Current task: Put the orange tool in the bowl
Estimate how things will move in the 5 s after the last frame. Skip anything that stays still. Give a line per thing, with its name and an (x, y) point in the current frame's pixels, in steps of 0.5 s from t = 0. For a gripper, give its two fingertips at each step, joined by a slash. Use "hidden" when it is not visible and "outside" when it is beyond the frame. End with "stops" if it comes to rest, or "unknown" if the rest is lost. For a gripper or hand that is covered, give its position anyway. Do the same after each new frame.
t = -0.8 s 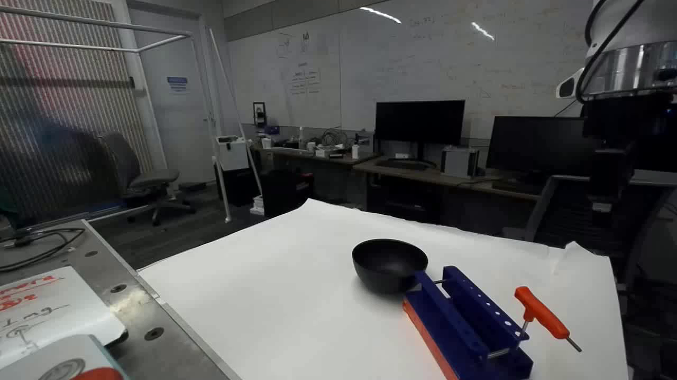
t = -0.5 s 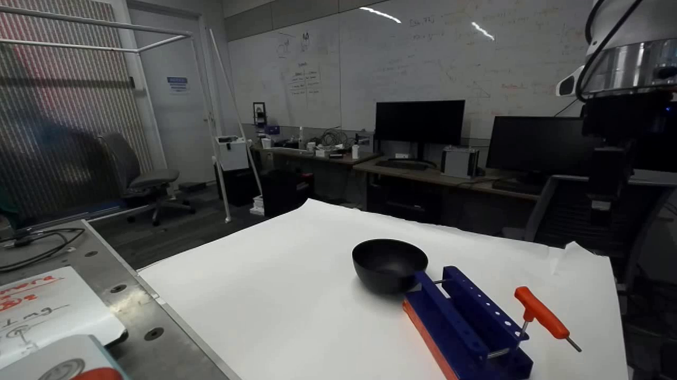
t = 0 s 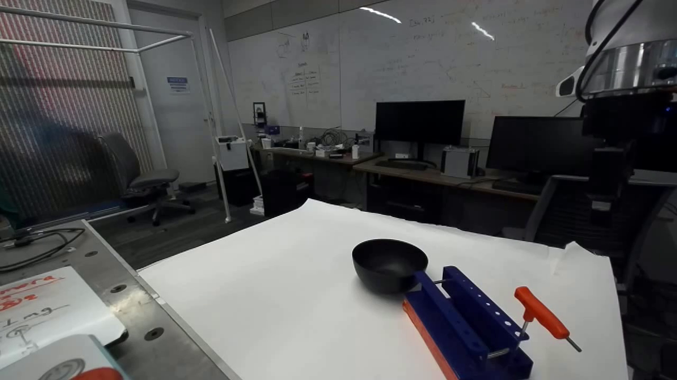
orange T-handle hex key: (538, 319) (538, 319) (538, 319) (537, 310) (534, 299) (529, 246) (484, 171) (436, 191) (416, 222) (410, 243) (403, 265)
gripper: (608, 212)/(599, 228) (578, 241)/(554, 258) (553, 277)/(516, 299) (546, 310)/(521, 325) (535, 308)/(525, 313) (537, 245)/(526, 248) (494, 153)/(484, 152) (434, 183)/(425, 182) (417, 232)/(409, 231) (400, 249)/(383, 245) (415, 239)/(384, 231)

